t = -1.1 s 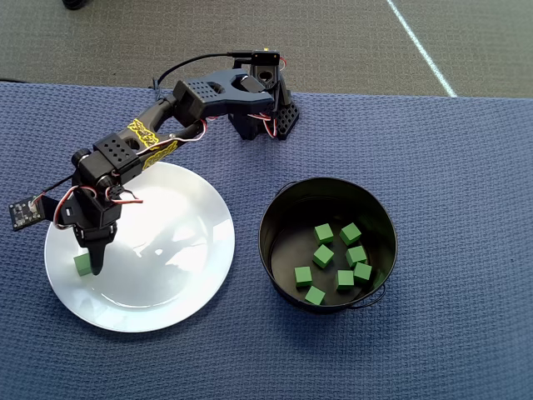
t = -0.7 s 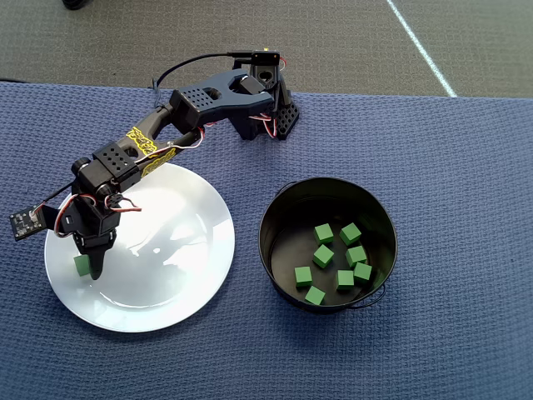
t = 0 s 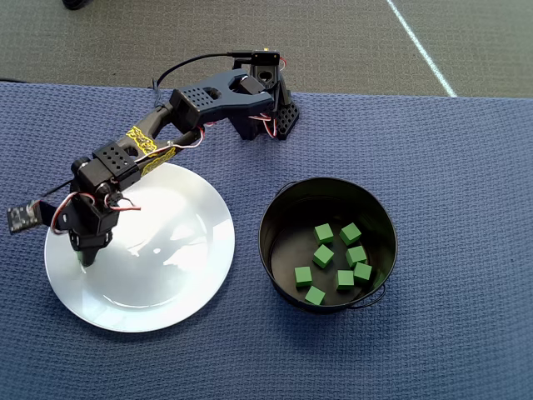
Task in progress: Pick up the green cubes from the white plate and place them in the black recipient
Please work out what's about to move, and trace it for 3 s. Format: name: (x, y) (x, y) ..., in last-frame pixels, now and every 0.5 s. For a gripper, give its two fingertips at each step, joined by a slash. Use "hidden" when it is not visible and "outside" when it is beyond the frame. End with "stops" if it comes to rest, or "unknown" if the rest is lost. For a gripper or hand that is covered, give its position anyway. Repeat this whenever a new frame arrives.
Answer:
green cube: (85, 258) (133, 208) (301, 207) (316, 230) (313, 258) stops
green cube: (323, 256) (323, 256) (323, 256) (329, 256) (337, 257) stops
green cube: (303, 277) (303, 277) (303, 277) (302, 281) (301, 288) stops
gripper: (79, 255)/(80, 258) (128, 205)/(128, 208) (296, 206)/(297, 209) (300, 207)/(307, 223) (242, 162)/(242, 163) (242, 167)/(242, 167) (245, 168)/(245, 168)

